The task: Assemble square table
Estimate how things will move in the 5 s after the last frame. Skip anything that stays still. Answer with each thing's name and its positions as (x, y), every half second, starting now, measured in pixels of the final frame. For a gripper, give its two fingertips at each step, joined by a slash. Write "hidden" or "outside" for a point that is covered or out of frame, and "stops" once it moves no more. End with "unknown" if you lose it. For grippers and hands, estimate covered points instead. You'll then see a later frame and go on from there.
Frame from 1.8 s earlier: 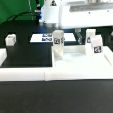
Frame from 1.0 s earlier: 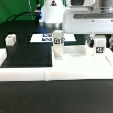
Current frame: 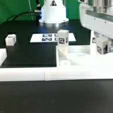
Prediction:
white tagged table leg: (102, 49) (102, 48) (102, 48) (103, 49) (103, 49) (103, 48) (103, 49) (107, 49) (108, 49) (108, 49) (107, 49)
gripper: (102, 47)/(109, 50) (106, 47)/(109, 51) (98, 44)/outside (92, 49)/outside (95, 49)/(112, 50) (100, 48)/(109, 50) (102, 49)/(108, 52) (108, 49)/(110, 52) (104, 43)/outside (100, 44)/outside (100, 48)/outside

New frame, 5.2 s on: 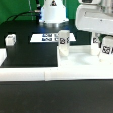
gripper: (104, 48)/outside (105, 48)/outside (107, 49)/(110, 52) (102, 47)/outside (98, 48)/outside (96, 48)/outside (102, 47)/(112, 49) (102, 47)/(106, 51) (100, 47)/(110, 52) (95, 47)/outside (98, 49)/outside

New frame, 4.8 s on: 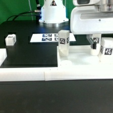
gripper: (97, 48)/outside (102, 49)/outside (103, 48)/(111, 51) (105, 48)/(108, 52) (101, 48)/outside (98, 51)/outside (101, 51)/outside (102, 50)/(111, 52) (106, 49)/(109, 53) (104, 48)/outside (99, 49)/outside

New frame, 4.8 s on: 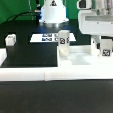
white square tabletop: (89, 59) (89, 59) (89, 59) (89, 59) (89, 56) (87, 59) (87, 59) (87, 59) (87, 59) (84, 58) (87, 55)
white tagged table leg: (106, 51) (105, 51) (105, 51) (104, 51) (106, 52) (104, 52) (103, 52) (103, 52) (103, 52) (99, 52) (104, 51)
white tagged table leg: (64, 41) (64, 41) (64, 41) (64, 40) (64, 37) (63, 40) (63, 41) (62, 41) (62, 41) (61, 39) (65, 33)
white tagged table leg: (96, 40) (96, 40) (96, 40) (96, 40) (97, 37) (95, 40) (94, 40) (94, 40) (94, 40) (93, 40) (97, 37)
gripper: (102, 49)/outside (93, 50)/outside (98, 50)/(112, 50) (98, 50)/(107, 52) (104, 47)/(104, 51) (101, 44)/(106, 53) (97, 45)/outside (95, 50)/outside (100, 51)/(108, 53) (98, 51)/(101, 55) (106, 51)/(105, 54)

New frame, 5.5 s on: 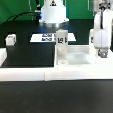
gripper: (106, 50)/(105, 55) (109, 44)/(109, 52) (108, 27)/(109, 31) (107, 27)/(108, 32) (72, 21)/(77, 23) (54, 20)/(66, 20) (41, 25)/(58, 25) (8, 35)/(25, 35) (0, 38)/(18, 37) outside/(13, 41) (1, 40)/(16, 39)

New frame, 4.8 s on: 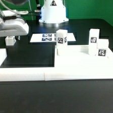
white tagged table leg: (11, 40) (11, 40) (11, 40) (11, 40) (10, 40) (10, 37) (10, 32) (13, 29) (26, 25) (33, 29) (52, 30)
gripper: outside/(15, 39) (2, 41)/(17, 40) (1, 42)/(16, 40) (0, 41)/(14, 39) (4, 41)/(10, 40) (4, 41)/(10, 40) (6, 32)/(13, 31) (2, 32)/(9, 31) (24, 20)/(33, 20) (21, 24)/(31, 24) (57, 21)/(68, 21)

